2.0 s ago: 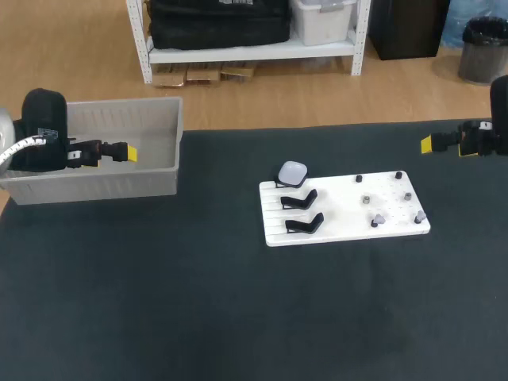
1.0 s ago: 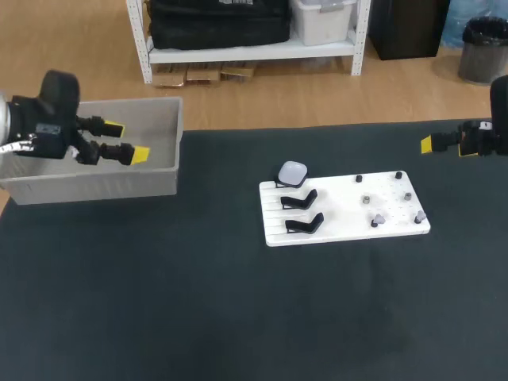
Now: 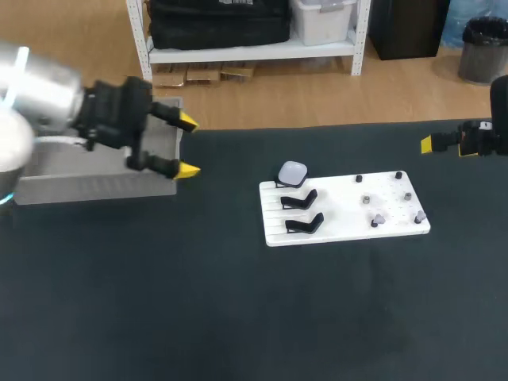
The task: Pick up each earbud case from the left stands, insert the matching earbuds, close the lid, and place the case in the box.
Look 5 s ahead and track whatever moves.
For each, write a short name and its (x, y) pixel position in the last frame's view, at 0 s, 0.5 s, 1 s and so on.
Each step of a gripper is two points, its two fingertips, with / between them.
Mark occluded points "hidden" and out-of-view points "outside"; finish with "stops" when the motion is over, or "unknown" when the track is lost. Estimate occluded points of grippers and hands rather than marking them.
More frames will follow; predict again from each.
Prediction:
robot's left gripper: (194, 128)/(193, 169) (231, 139)/(234, 175) (242, 148)/(252, 178) (252, 148)/(259, 177) (261, 150)/(266, 179) (272, 159)/(282, 187) (276, 162)/(286, 187) (281, 165)/(289, 185) (286, 167)/(292, 183) (289, 173)/(293, 182) (286, 168)/(288, 175)

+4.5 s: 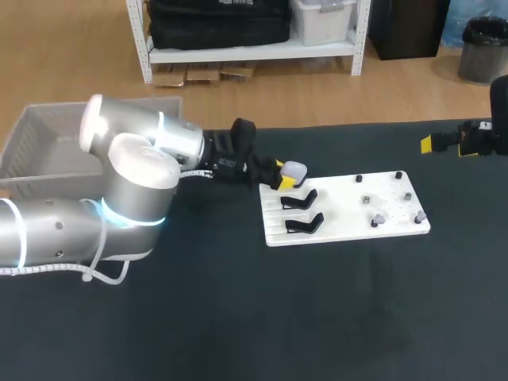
lavender earbud case: (293, 173) (290, 167) (295, 156) (300, 145) (304, 147) (306, 146) (305, 137) (300, 129) (307, 129) stops
robot's left gripper: (289, 173)/(293, 182) (286, 168)/(288, 175) (287, 154)/(289, 161) (296, 145)/(299, 153) (303, 146)/(306, 155) (304, 152)/(307, 161) (304, 137)/(306, 146) (300, 132)/(302, 141) (307, 132)/(309, 141) stops
robot's right gripper: (425, 149)/(461, 152) (425, 149)/(461, 152) (411, 152)/(446, 153) (342, 158)/(379, 157) (323, 161)/(358, 159) (322, 152)/(357, 151) (355, 161)/(392, 154) (389, 184)/(431, 171) (399, 201)/(444, 186) (416, 223)/(455, 199) (417, 236)/(448, 216)

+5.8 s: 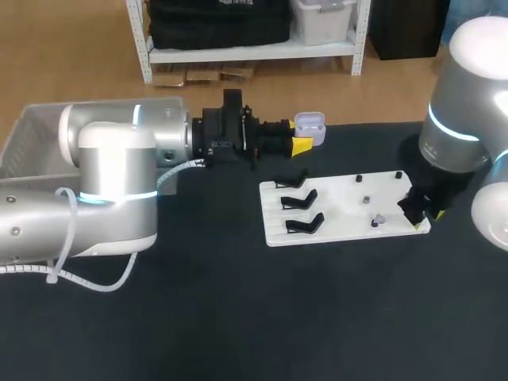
lavender earbud: (421, 216) hidden hidden (422, 169) (389, 151) (343, 125) (328, 120) (314, 119) (314, 123) stops
robot's right gripper: (417, 225)/(434, 217) (421, 221)/(428, 217) (424, 202)/(432, 200) (423, 176)/(433, 174) (384, 151)/(393, 152) (341, 125)/(349, 129) (326, 117)/(334, 121) (314, 123)/(322, 126) (316, 123)/(324, 126) (316, 127)/(324, 130) (307, 121)/(331, 131)

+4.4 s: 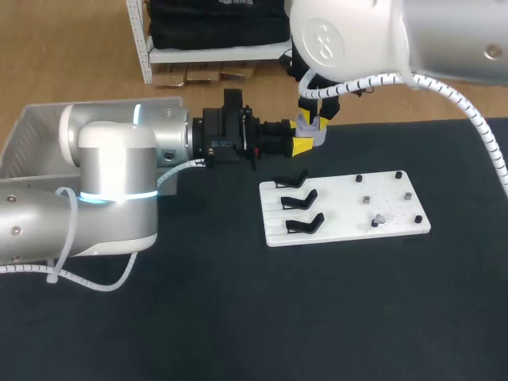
lavender earbud: (379, 220) (379, 220) (379, 220) (379, 220) (379, 220) (379, 220) (379, 220) (379, 220) (379, 220) (379, 220) (371, 192)
robot's right gripper: (316, 124)/(324, 128) (312, 126)/(329, 134) (310, 125)/(364, 137) (335, 147)/(389, 158) (353, 179)/(403, 194) (365, 216)/(408, 233) (365, 220)/(392, 231) (373, 223)/(390, 229) (376, 224)/(383, 227) (375, 222)/(383, 225) (368, 195)/(376, 197)

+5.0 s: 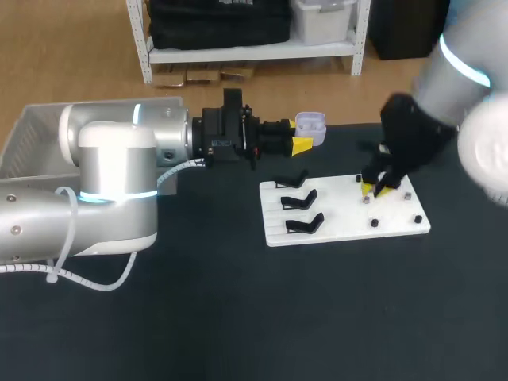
lavender earbud: (371, 192) (350, 143) (329, 120) (317, 118) (310, 118) (308, 121) (309, 124) stops
robot's right gripper: (368, 195)/(376, 197) (348, 144)/(356, 144) (317, 113)/(325, 114) (309, 118)/(316, 117) (307, 118)/(314, 117) (306, 122)/(313, 120) (308, 124)/(314, 122) (307, 127)/(313, 125) stops

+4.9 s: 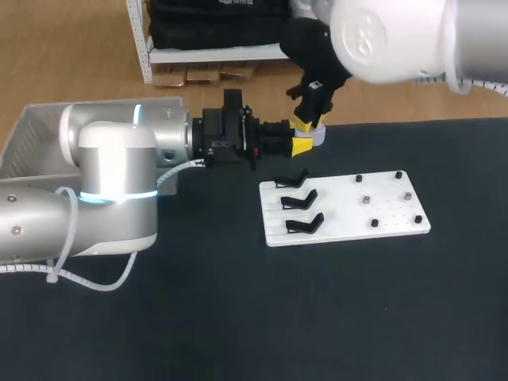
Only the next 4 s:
lavender earbud case: (310, 130) (311, 130) (311, 130) (311, 130) (311, 130) (311, 131) (310, 133) (268, 106) (158, 94)
robot's left gripper: (309, 133)/(311, 141) (309, 132)/(311, 140) (309, 132)/(311, 141) (309, 132)/(311, 140) (309, 132)/(311, 140) (309, 132)/(311, 141) (309, 132)/(311, 140) (264, 104)/(266, 113) (155, 93)/(157, 103)
robot's right gripper: (307, 130)/(313, 126) (303, 132)/(316, 125) (303, 129)/(317, 122) (301, 117)/(316, 109) (308, 102)/(326, 97) (308, 111)/(326, 106) (315, 94)/(338, 93) (331, 107)/(372, 123) (335, 110)/(376, 127)

